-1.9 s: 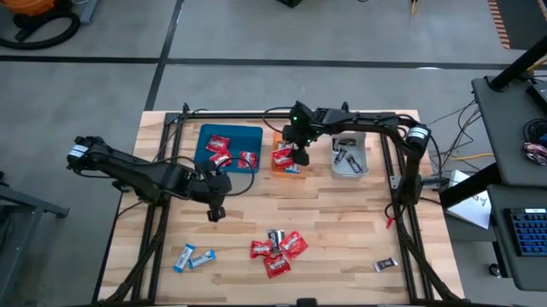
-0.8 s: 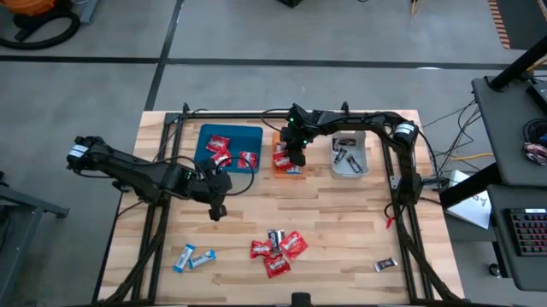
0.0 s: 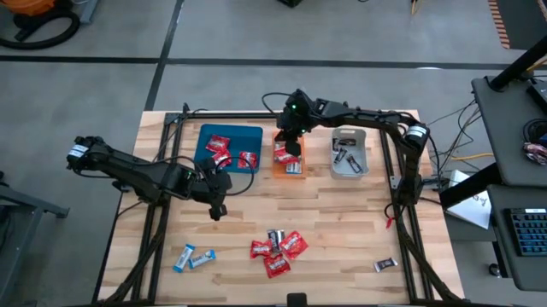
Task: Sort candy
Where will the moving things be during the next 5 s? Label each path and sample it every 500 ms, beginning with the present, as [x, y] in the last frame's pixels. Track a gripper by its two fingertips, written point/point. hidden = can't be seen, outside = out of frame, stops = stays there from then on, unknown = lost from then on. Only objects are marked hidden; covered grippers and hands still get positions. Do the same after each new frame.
robot's right gripper: [275, 139]/[275, 139] [286, 151]/[285, 148] [288, 158]/[287, 145] [288, 161]/[287, 149] [288, 160]/[288, 153] [285, 153]/[285, 153] [280, 145]/[280, 145] [280, 158]/[281, 147] [281, 160]/[283, 146] [283, 153]/[284, 149] [282, 148]/[282, 148]

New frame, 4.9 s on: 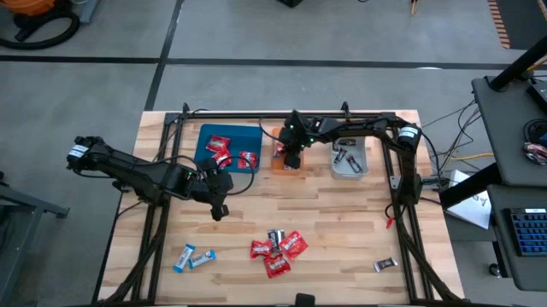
red candy packet: [283, 148] [270, 151] [257, 154] [246, 157] [242, 157] stops
blue and white candy bar: [202, 259] [202, 259] [202, 259] [202, 259] [202, 259] [202, 259] [202, 259] hidden [217, 246] [257, 186] [273, 168]
robot's left gripper: [230, 188]/[230, 188] [228, 188]/[228, 188] [221, 195]/[221, 195] [209, 209]/[209, 209] [208, 235]/[209, 242] [198, 252]/[202, 263] [198, 252]/[203, 263] [200, 257]/[201, 258] [215, 247]/[215, 248] [255, 185]/[255, 187] [274, 161]/[274, 162]
robot's right gripper: [282, 150]/[282, 149] [273, 138]/[273, 138] [248, 137]/[248, 137] [243, 149]/[245, 142] [256, 160]/[258, 148] [272, 177]/[272, 164] [280, 179]/[281, 167] [281, 184]/[281, 171] [284, 184]/[284, 171] [305, 192]/[304, 179] [323, 207]/[323, 194]

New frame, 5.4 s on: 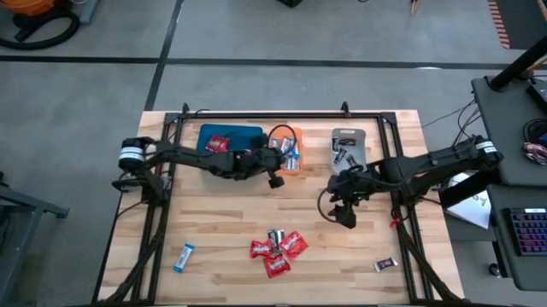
dark and silver candy bar: [385, 264] [385, 264] [385, 264] [385, 264] hidden hidden [357, 240] [343, 177] hidden hidden hidden
robot's left gripper: [283, 156]/[284, 157] [285, 151]/[286, 153] [284, 147]/[286, 154] [289, 150]/[292, 157] [289, 149]/[292, 156] [289, 150]/[292, 157] [292, 158]/[294, 166] [275, 171]/[276, 179] [255, 202]/[253, 209] [242, 219]/[241, 227] [247, 230]/[247, 238]
robot's right gripper: [329, 214]/[330, 203] [344, 219]/[348, 208] [352, 224]/[356, 213] [382, 254]/[381, 241] [388, 276]/[387, 263] [387, 270]/[386, 265] [354, 246]/[354, 245] [334, 174]/[335, 173] [351, 147]/[352, 146] [352, 145]/[356, 143] [350, 145]/[357, 141]

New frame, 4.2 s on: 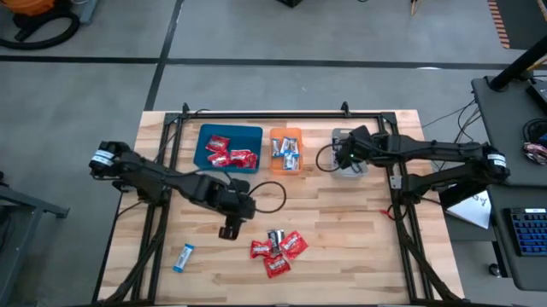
red candy packet: [261, 249] [261, 249] [261, 249] [261, 249] [261, 250] [260, 249] [253, 240] [243, 205] [233, 171] [226, 144] [228, 147]
robot's left gripper: [248, 212]/[246, 220] [242, 224]/[241, 231] [254, 237]/[254, 244] [261, 241]/[260, 255] [261, 244]/[261, 257] [261, 248]/[261, 254] [253, 238]/[253, 243] [236, 172]/[237, 177] [228, 143]/[230, 147] [224, 144]/[227, 147] [223, 145]/[229, 152]
robot's right gripper: [352, 145]/[354, 144] [351, 145]/[357, 142] [349, 144]/[356, 141] [348, 145]/[355, 141] [347, 148]/[354, 144] [347, 149]/[353, 145] [346, 149]/[353, 145] [342, 147]/[349, 143] stops

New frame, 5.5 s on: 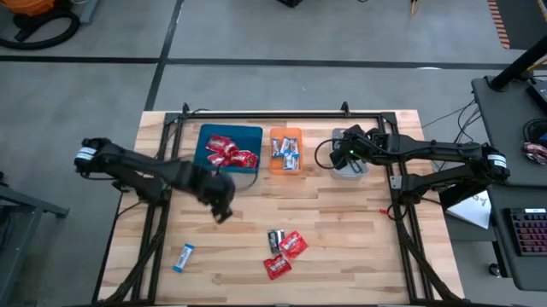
blue and white candy bar: [184, 258] [184, 258] [184, 258] hidden hidden hidden [239, 226] stops
robot's left gripper: [219, 196]/[225, 205] [191, 236]/[200, 242] [183, 250]/[191, 258] [186, 246]/[192, 251] [191, 249]/[191, 249] [220, 229]/[220, 229] [229, 210]/[229, 211] [235, 217]/[236, 219] [240, 224]/[241, 226] [238, 219]/[241, 228] [237, 218]/[241, 229]

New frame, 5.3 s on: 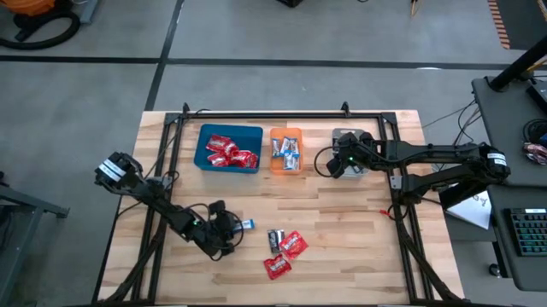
blue and white candy bar: [241, 226] [243, 222] [247, 208] [258, 195] [268, 193] [268, 182] [265, 176] [264, 174] [266, 173] [274, 161] [281, 150]
robot's left gripper: [240, 223]/[241, 228] [242, 225]/[242, 228] [246, 206]/[246, 209] [262, 193]/[263, 196] [271, 189]/[272, 192] [272, 183]/[273, 186] [266, 170]/[267, 173] [269, 170]/[270, 173] [270, 170]/[273, 176] [267, 172]/[272, 183] [262, 172]/[268, 182]
robot's right gripper: [334, 153]/[339, 148] [332, 155]/[337, 149] [314, 159]/[317, 152] [304, 181]/[304, 171] [297, 189]/[296, 175] [274, 185]/[274, 170] [268, 173]/[271, 161] [268, 170]/[270, 164] [269, 170]/[269, 168] [285, 145]/[285, 144] [286, 142]/[290, 137]

